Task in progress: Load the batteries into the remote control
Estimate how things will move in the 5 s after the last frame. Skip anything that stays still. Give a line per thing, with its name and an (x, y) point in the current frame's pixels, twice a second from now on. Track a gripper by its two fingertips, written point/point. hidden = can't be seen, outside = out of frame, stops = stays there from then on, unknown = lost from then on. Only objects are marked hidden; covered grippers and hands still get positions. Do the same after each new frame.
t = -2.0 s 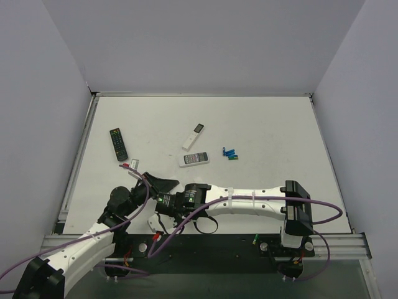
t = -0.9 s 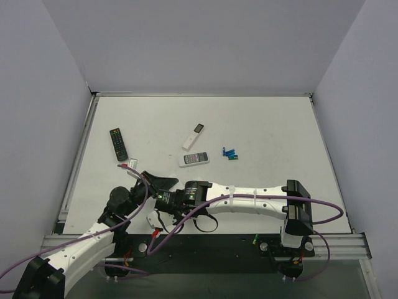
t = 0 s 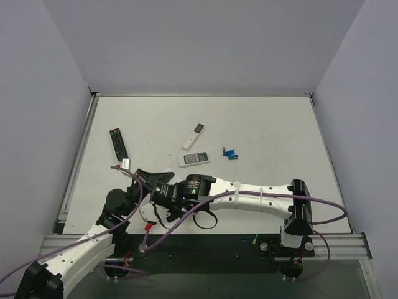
white remote with green batteries: (178, 185) (175, 180) (175, 180) (175, 180) (175, 180) (175, 180) (175, 180) (174, 180) (172, 180) stops
robot's left gripper: (173, 173)/(173, 172) (168, 168)/(168, 167) (168, 167)/(167, 166) (168, 167)/(167, 166) (168, 167)/(167, 166) (168, 167)/(167, 166) (168, 168)/(168, 166) (167, 167)/(167, 166) (165, 167)/(166, 166) stops
robot's right gripper: (184, 199)/(180, 191) (191, 177)/(194, 166) (192, 176)/(195, 171) (190, 179)/(193, 175) (189, 182)/(190, 180) (189, 182)/(189, 182) (188, 183)/(188, 183) (186, 184)/(186, 184) (185, 185)/(185, 185) stops

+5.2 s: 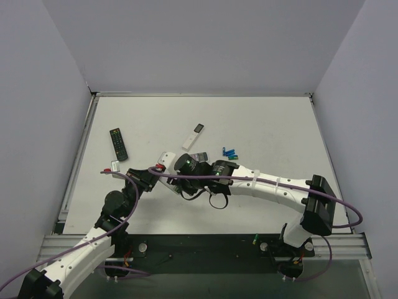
white remote with green batteries: (169, 179) (169, 178) (170, 178) (169, 178) (169, 177) (169, 177) (167, 177) (166, 173) (165, 170) (166, 171) (164, 173)
robot's left gripper: (162, 167)/(163, 166) (161, 166)/(162, 165) (162, 166)/(162, 165) (162, 165)/(161, 164) (161, 165)/(161, 164) (162, 164)/(162, 163) (162, 162)/(162, 162) (162, 166)/(161, 164) (169, 170)/(169, 168) (170, 169)/(171, 168) (167, 170)/(168, 169)
robot's right gripper: (182, 186)/(183, 184) (182, 192)/(186, 184) (189, 184)/(196, 172) (181, 184)/(186, 179) (182, 182)/(183, 181) (180, 185)/(181, 184) (178, 185)/(179, 185) (177, 182)/(178, 182) (177, 178)/(178, 177) (178, 180)/(179, 180) (186, 175)/(194, 162)

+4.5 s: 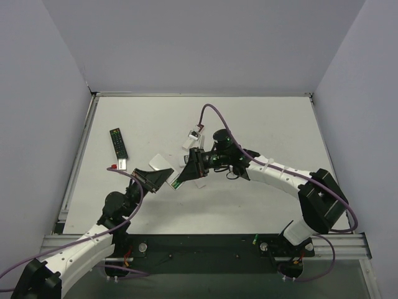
white remote with green batteries: (166, 171) (164, 173) (163, 178) (162, 180) (161, 179) (163, 178) (176, 181) (181, 204) (179, 208) stops
robot's left gripper: (170, 169)/(171, 169) (167, 171)/(168, 169) (166, 177)/(167, 175) (165, 179)/(167, 177) (165, 177)/(166, 175) (165, 177)/(166, 175) (151, 182)/(160, 174) (108, 174)/(124, 168) (103, 178)/(122, 173) stops
robot's right gripper: (178, 180)/(179, 180) (186, 174)/(195, 162) (199, 182)/(212, 170) (190, 190)/(202, 176) (169, 193)/(181, 180) (168, 192)/(173, 186) (186, 189)/(191, 181) (192, 210)/(193, 201) (192, 217)/(191, 201) (200, 197)/(200, 181) (203, 188)/(200, 171)

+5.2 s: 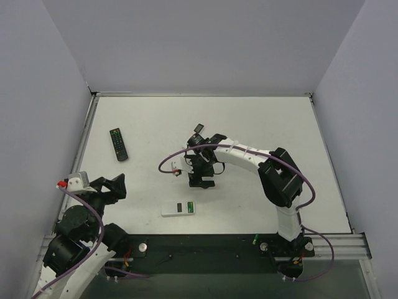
robot's left gripper: (103, 178)/(123, 174) (103, 178)/(123, 174) (103, 178)/(123, 174) (104, 178)/(124, 175) (122, 180)/(140, 176) (149, 199)/(163, 195) (155, 202)/(167, 199) stops
robot's right gripper: (204, 188)/(200, 172) (202, 187)/(198, 174) (201, 187)/(198, 177) (201, 188)/(199, 180) (209, 201)/(209, 193) (196, 208)/(197, 199) (194, 210)/(196, 201) (192, 211)/(194, 203) stops

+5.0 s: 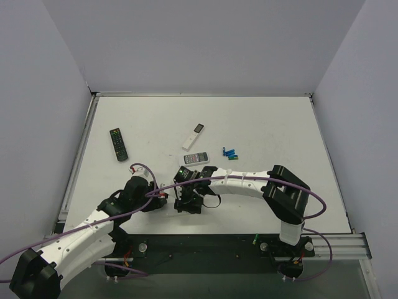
robot's right gripper: (191, 212)/(191, 203) (191, 212)/(191, 203) (191, 213)/(191, 202) (191, 213)/(191, 202) (195, 209)/(195, 193) (201, 213)/(201, 198) (199, 211)/(198, 198) (198, 212)/(198, 203) (195, 211)/(194, 202) stops

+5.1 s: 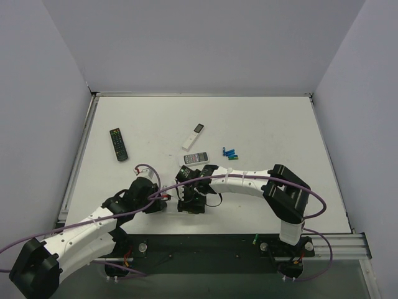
robot's right gripper: (195, 212)/(195, 204) (196, 212)/(196, 203) (195, 213)/(196, 205) (196, 213)/(196, 205) (197, 213)/(197, 204) (197, 213)/(198, 204) (197, 214)/(197, 204) (197, 214)/(197, 204) (196, 215)/(197, 204) (195, 215)/(197, 201) (195, 201)/(205, 182)

